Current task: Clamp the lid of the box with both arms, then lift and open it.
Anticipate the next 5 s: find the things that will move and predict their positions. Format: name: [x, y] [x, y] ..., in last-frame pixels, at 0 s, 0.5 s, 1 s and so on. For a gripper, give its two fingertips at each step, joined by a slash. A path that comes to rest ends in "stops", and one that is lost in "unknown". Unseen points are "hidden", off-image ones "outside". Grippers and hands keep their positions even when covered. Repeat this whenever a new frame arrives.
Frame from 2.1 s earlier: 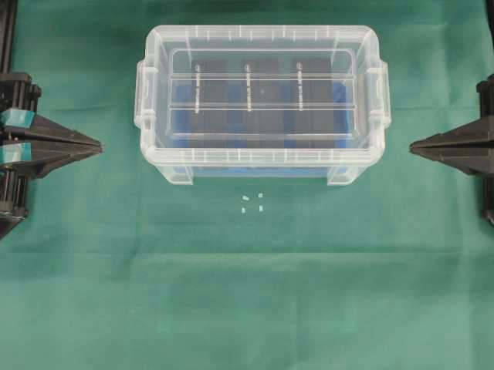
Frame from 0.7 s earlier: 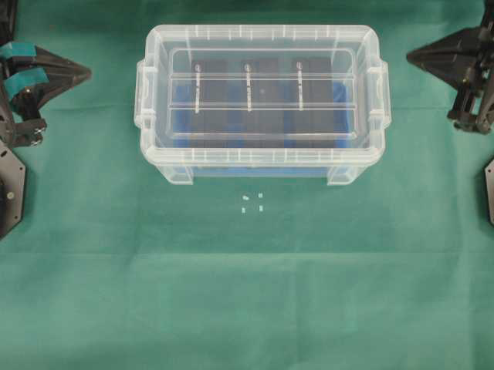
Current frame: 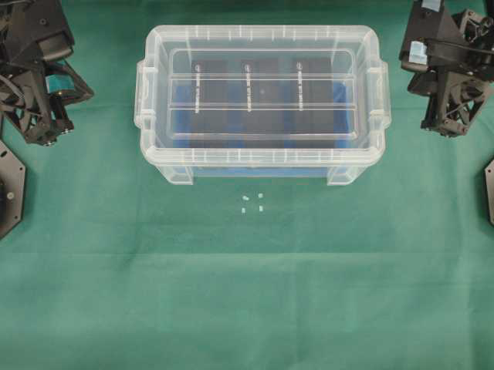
clear plastic box lid: [262, 94] [262, 94] [262, 94] [262, 94] [263, 93] [263, 93] [260, 88] [260, 87] [260, 87] [261, 109] [260, 164]
robot's left gripper: [90, 91]/[90, 92] [82, 103]/[82, 104] [93, 101]/[93, 102] [127, 94]/[127, 94] [140, 93]/[140, 93] [139, 93]/[139, 94] [132, 89]/[132, 90] [127, 77]/[128, 78] [126, 72]/[126, 73] [126, 106]/[126, 107] [121, 178]/[121, 179]
robot's right gripper: [414, 85]/[415, 83] [413, 92]/[413, 90] [413, 92]/[413, 90] [396, 93]/[396, 90] [386, 92]/[386, 90] [385, 92]/[385, 90] [383, 86]/[384, 84] [388, 73]/[388, 70] [392, 70]/[393, 67] [394, 97]/[394, 94] [395, 144]/[395, 141]

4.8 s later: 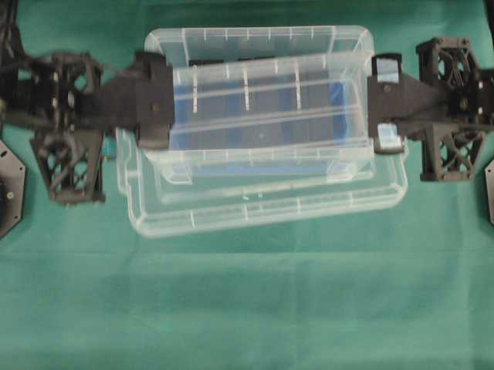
clear plastic box lid: [261, 142] [260, 197] [259, 245] [259, 250] [258, 259] [258, 263] [258, 266] [258, 267] [258, 262] stops
robot's left gripper: [122, 151]/[122, 152] [117, 213]/[117, 214] [117, 251]/[117, 252] [122, 253]/[122, 254] [135, 260]/[135, 261] [148, 266]/[148, 266] [151, 267]/[151, 268] [141, 263]/[141, 263] [122, 261]/[122, 262] [125, 265]/[125, 266] [124, 278]/[124, 279]
robot's right gripper: [394, 121]/[394, 118] [394, 177]/[394, 174] [391, 216]/[391, 213] [389, 225]/[389, 222] [375, 244]/[376, 242] [368, 255]/[368, 253] [365, 260]/[365, 258] [372, 255]/[372, 252] [387, 251]/[387, 249] [384, 253]/[384, 251] [389, 247]/[389, 244]

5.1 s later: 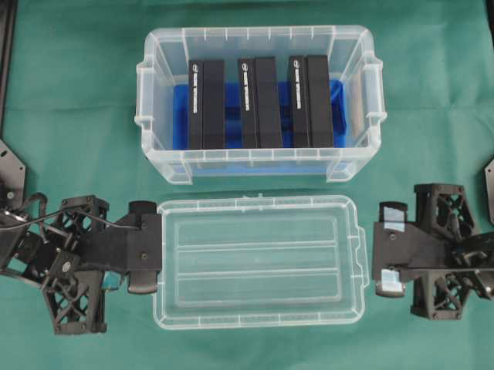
robot's left gripper: [122, 277]/[122, 278] [119, 277]/[119, 278] [147, 279]/[147, 280] [155, 167]/[155, 168] [121, 96]/[121, 97] [106, 100]/[106, 101] [98, 121]/[98, 122] [92, 130]/[92, 131] [91, 130]/[91, 131] [91, 144]/[91, 145] [91, 144]/[91, 145]
robot's right gripper: [390, 246]/[391, 243] [399, 241]/[400, 238] [376, 224]/[377, 221] [373, 122]/[373, 119] [401, 49]/[402, 46] [419, 65]/[420, 61] [409, 84]/[410, 81] [402, 95]/[402, 92] [400, 98]/[401, 95] [394, 105]/[395, 102] [394, 105]/[394, 102]

